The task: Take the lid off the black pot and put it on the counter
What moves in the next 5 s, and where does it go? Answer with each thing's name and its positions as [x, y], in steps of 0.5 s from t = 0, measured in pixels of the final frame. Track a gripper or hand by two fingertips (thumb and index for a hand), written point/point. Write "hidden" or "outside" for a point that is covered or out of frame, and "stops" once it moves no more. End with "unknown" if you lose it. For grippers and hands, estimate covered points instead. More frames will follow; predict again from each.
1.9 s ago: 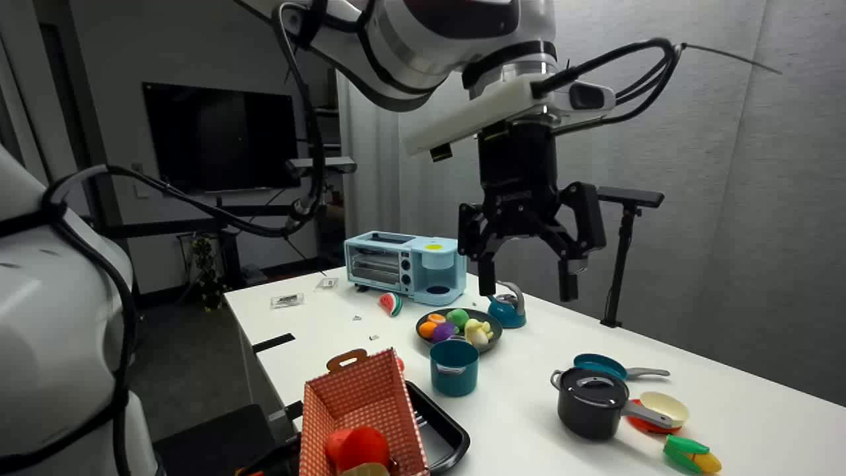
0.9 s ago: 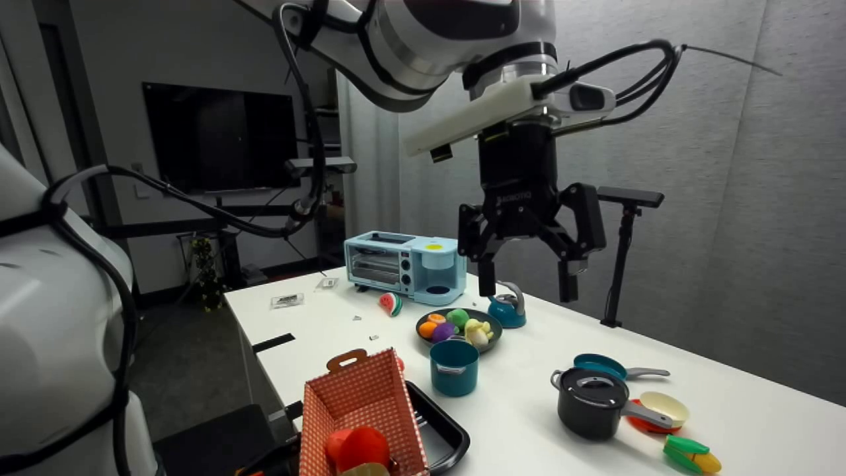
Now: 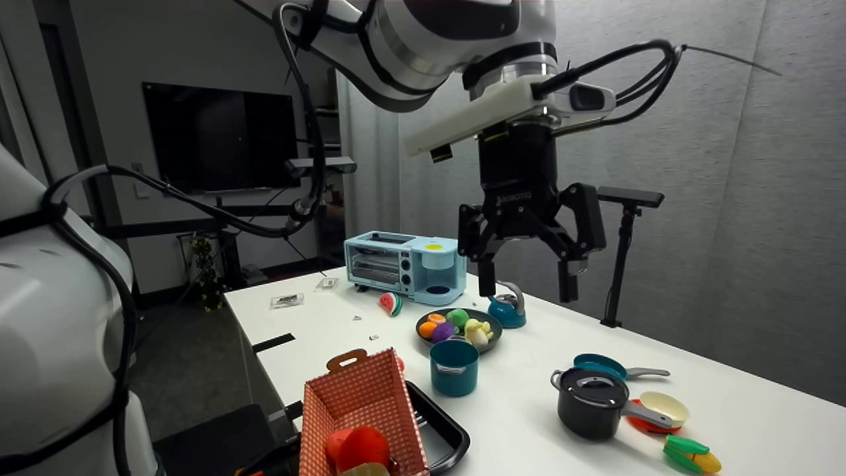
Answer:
gripper: [569, 301]/[493, 297] [569, 301]/[493, 297] [567, 303]/[492, 298] [559, 320]/[488, 314] [570, 334]/[503, 329] [633, 383]/[557, 370] [664, 437]/[580, 416] [677, 441]/[591, 423] [676, 442]/[591, 424] [666, 432]/[585, 415] [644, 420]/[571, 402]

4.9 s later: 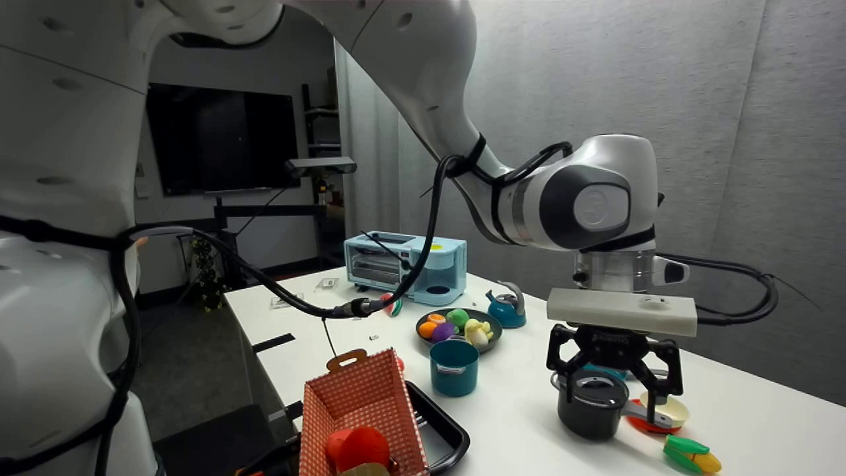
operator's hand: [137, 235]/[147, 241] [151, 233]/[165, 241] outside outside outside outside outside outside outside outside outside
gripper: [647, 421]/[574, 403] [631, 408]/[565, 386] [626, 397]/[563, 375] [622, 395]/[560, 377] [625, 397]/[562, 381] [623, 392]/[562, 388] [611, 389]/[555, 391] [601, 386]/[553, 394] [605, 384]/[568, 401] [605, 389]/[577, 409] [599, 393]/[570, 411]

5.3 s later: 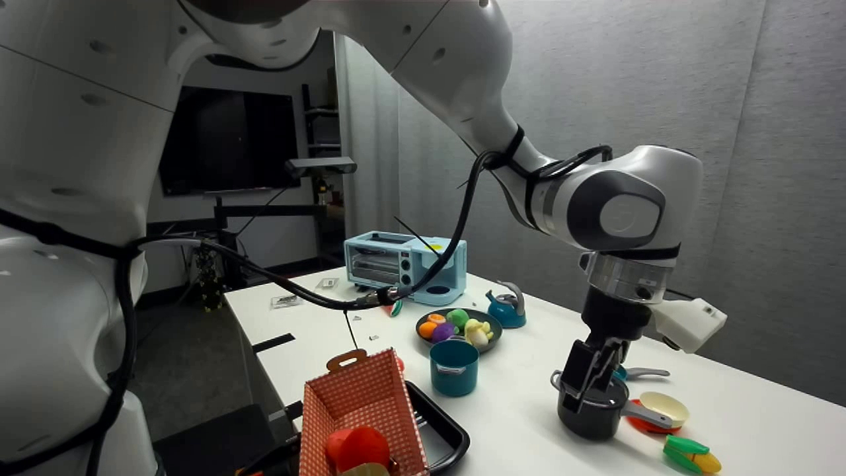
operator's hand: outside outside outside outside outside [152, 255]/[172, 255] [159, 267]/[180, 264] [157, 274]/[180, 272] [153, 291]/[176, 287] [151, 297]/[173, 294] [148, 300]/[168, 296]
gripper: [598, 392]/[572, 412] [596, 396]/[594, 425] [586, 400]/[605, 436] [585, 401]/[604, 437] [586, 386]/[611, 414] [576, 334]/[604, 349] [590, 338]/[616, 359] [597, 341]/[622, 367] [591, 353]/[615, 380] [597, 367]/[621, 396] [601, 380]/[625, 411]

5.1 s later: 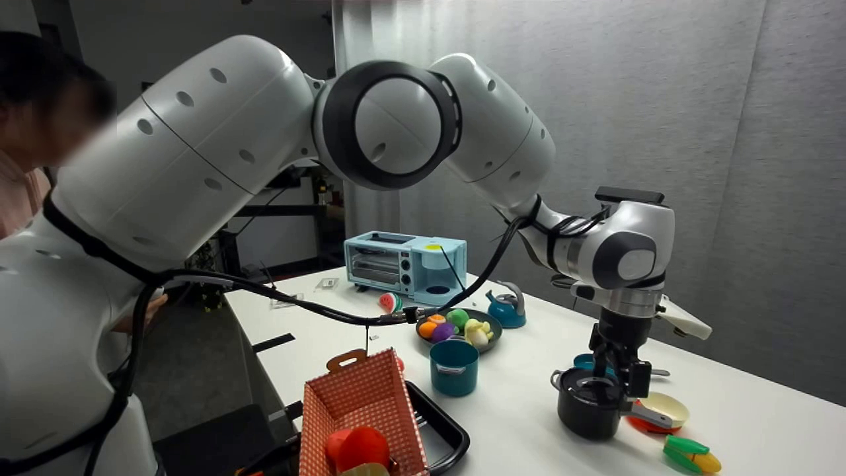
glass pot lid: [594, 387] [591, 387] [592, 387] [598, 384] [594, 385] [588, 388] [568, 398] [547, 416] [540, 448] [539, 463] [538, 463]
gripper: [600, 380]/[623, 411] [596, 384]/[613, 406] [598, 386]/[614, 408] [607, 381]/[624, 405] [600, 372]/[613, 396] [592, 384]/[605, 410] [590, 391]/[603, 417] [553, 411]/[558, 439] [547, 424]/[550, 459] [547, 418]/[552, 459] [530, 373]/[542, 409]

